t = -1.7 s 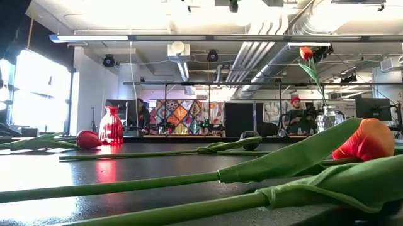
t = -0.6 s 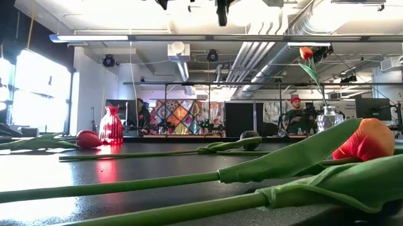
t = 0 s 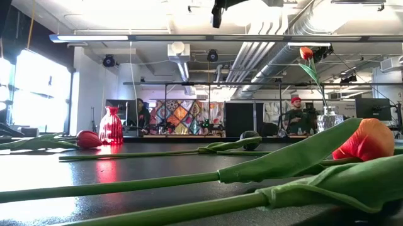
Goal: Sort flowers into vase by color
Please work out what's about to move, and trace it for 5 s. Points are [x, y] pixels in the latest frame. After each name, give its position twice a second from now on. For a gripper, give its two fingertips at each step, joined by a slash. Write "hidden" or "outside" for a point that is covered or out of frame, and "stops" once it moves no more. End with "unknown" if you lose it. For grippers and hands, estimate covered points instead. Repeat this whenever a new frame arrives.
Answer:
left gripper: outside outside [267, 0]/[261, 0] [267, 0]/[261, 0] [269, 3]/[262, 1] [259, 26]/[257, 17] [222, 68]/[229, 58] [161, 107]/[169, 104] [106, 127]/[113, 126] [82, 137]/[81, 135] [80, 147]/[77, 145]

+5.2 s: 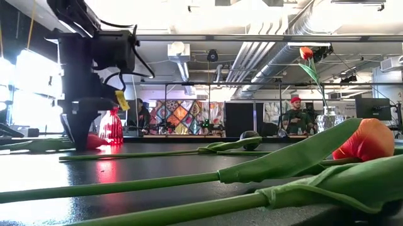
red tulip: [58, 144] [115, 104] [201, 11] hidden [281, 4] hidden hidden hidden hidden hidden hidden
left gripper: [81, 151]/[79, 149] [132, 106]/[133, 104] [214, 0]/[213, 0] outside outside outside outside outside outside outside outside

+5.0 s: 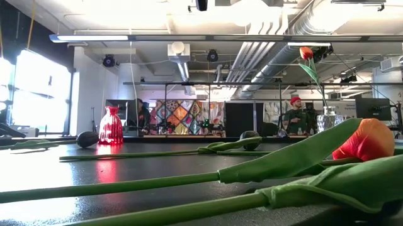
red tulip: hidden hidden [314, 100] [372, 153] stops
orange tulip: [291, 159] [282, 160] [276, 160] stops
green tulip stem with leaves: [315, 191] [321, 194] [325, 194] [320, 188] [321, 193] stops
left gripper: outside outside outside [239, 1]/[238, 0] [238, 3]/[237, 0] [236, 5]/[235, 1] [234, 7]/[232, 3] [229, 12]/[229, 4] [225, 17]/[225, 4] [217, 21]/[219, 5] [212, 25]/[212, 10]

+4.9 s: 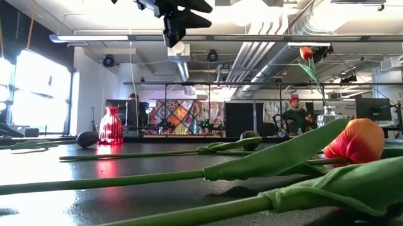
left gripper: [212, 24]/[212, 9] [212, 28]/[213, 14] [234, 17]/[234, 8] [256, 6]/[255, 3] [266, 8]/[264, 8] [261, 20]/[259, 19] outside [200, 15]/[201, 0] [197, 17]/[201, 1] [196, 22]/[201, 5] [196, 23]/[201, 6]

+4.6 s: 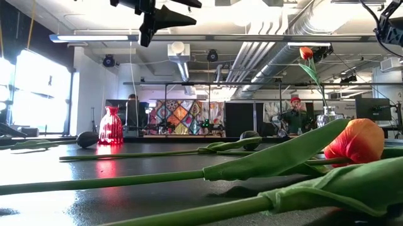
left gripper: [196, 23]/[201, 6] [196, 23]/[201, 7] [196, 24]/[201, 7] [195, 24]/[201, 8] [196, 24]/[201, 7] [209, 27]/[215, 10] [243, 35]/[248, 18] [308, 75]/[295, 79] [311, 136]/[294, 134] [298, 153]/[288, 149] [291, 153]/[287, 150]

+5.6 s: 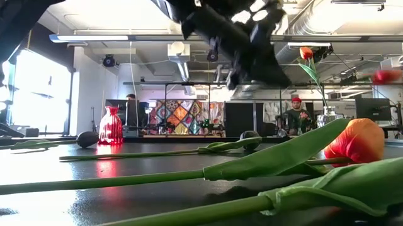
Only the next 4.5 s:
red tulip: [345, 80] [302, 30] hidden hidden hidden hidden [332, 38] [326, 45] [318, 56] [310, 72]
left gripper: [290, 85]/[288, 83] [269, 36]/[268, 34] outside outside [262, 4]/[261, 4] [252, 26]/[253, 21] [242, 48]/[244, 39] [233, 60]/[236, 51] [223, 70]/[226, 62] [212, 80]/[215, 72]
right gripper: outside outside outside outside outside outside [327, 30]/[331, 30] [321, 40]/[325, 40] [314, 50]/[320, 50] [312, 50]/[325, 51]

